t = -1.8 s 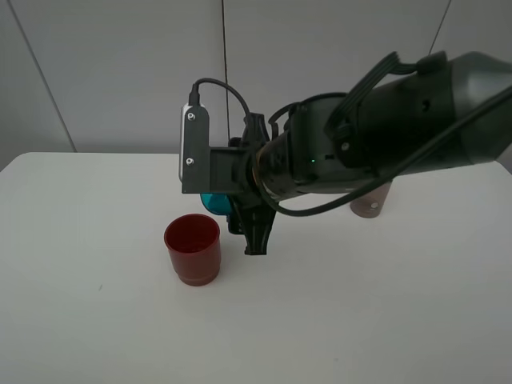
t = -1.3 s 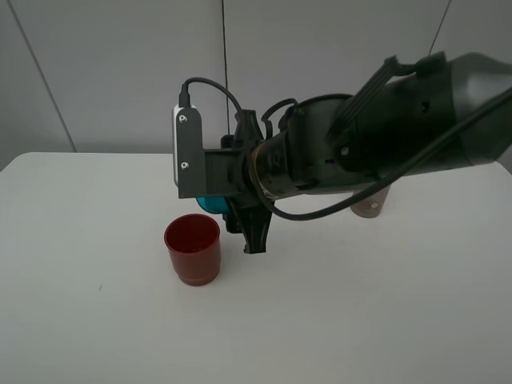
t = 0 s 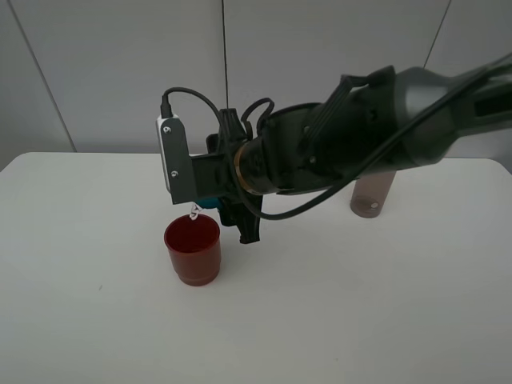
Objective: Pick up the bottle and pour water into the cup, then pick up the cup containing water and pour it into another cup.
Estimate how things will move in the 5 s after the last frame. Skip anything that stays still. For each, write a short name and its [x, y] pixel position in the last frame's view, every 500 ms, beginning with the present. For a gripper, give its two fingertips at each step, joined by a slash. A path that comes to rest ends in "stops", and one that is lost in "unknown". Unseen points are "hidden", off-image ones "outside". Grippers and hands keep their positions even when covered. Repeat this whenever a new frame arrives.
teal translucent cup: [218, 183] [218, 179] [216, 175] [213, 171] [210, 171] [207, 169] [205, 169] [204, 168] stops
black robot gripper: [224, 211]/[212, 154] [226, 207]/[210, 151] [226, 202]/[207, 149] [227, 198]/[201, 146] [227, 196]/[197, 148] [227, 194]/[193, 148] [226, 192]/[191, 147] [226, 192]/[190, 147] [225, 191]/[189, 147] stops

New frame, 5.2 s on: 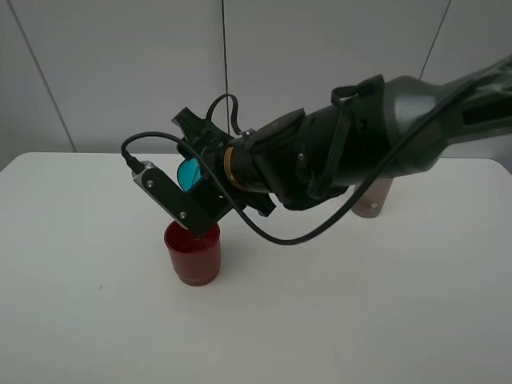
teal translucent cup: [202, 166] [202, 166] [202, 165] [203, 164] [201, 164] [194, 165] [191, 166] [192, 166] [202, 158] [246, 131] [286, 158]
black robot gripper: [226, 185]/[183, 150] [227, 183]/[182, 150] [229, 180]/[180, 153] [230, 177]/[179, 155] [228, 176]/[177, 155] [221, 178]/[168, 155] [217, 180]/[166, 154] [211, 189]/[175, 146] [203, 186]/[202, 129] [234, 150]/[257, 117] [270, 170]/[296, 150]

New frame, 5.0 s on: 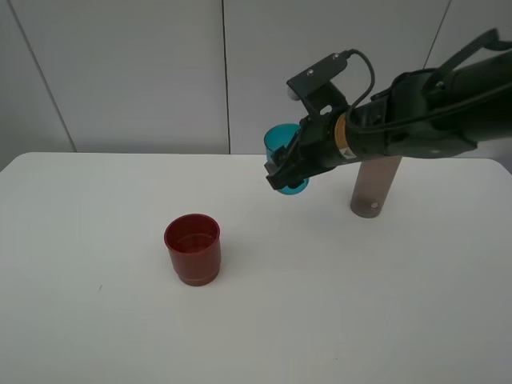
teal translucent cup: [286, 158] [302, 178] [297, 200] [299, 207] [302, 209] stops
black robot gripper: [270, 170]/[296, 150] [282, 180]/[308, 165] [279, 198]/[302, 184] [279, 205]/[304, 190] [281, 206]/[306, 192] [281, 206]/[306, 192] [279, 206]/[304, 192] [282, 206]/[303, 190] [285, 205]/[302, 188] [305, 207]/[333, 183] [326, 208]/[365, 178]

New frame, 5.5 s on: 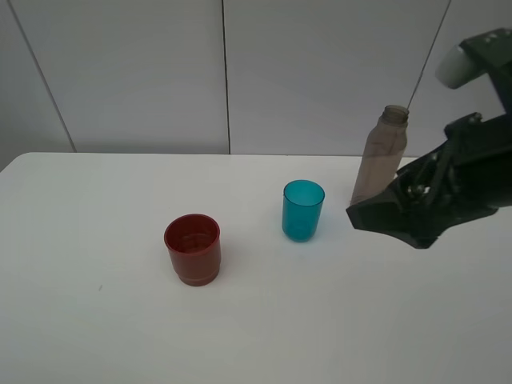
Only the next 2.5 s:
black robot gripper: [347, 210]/[397, 173] [469, 215]/[510, 188] outside outside outside outside

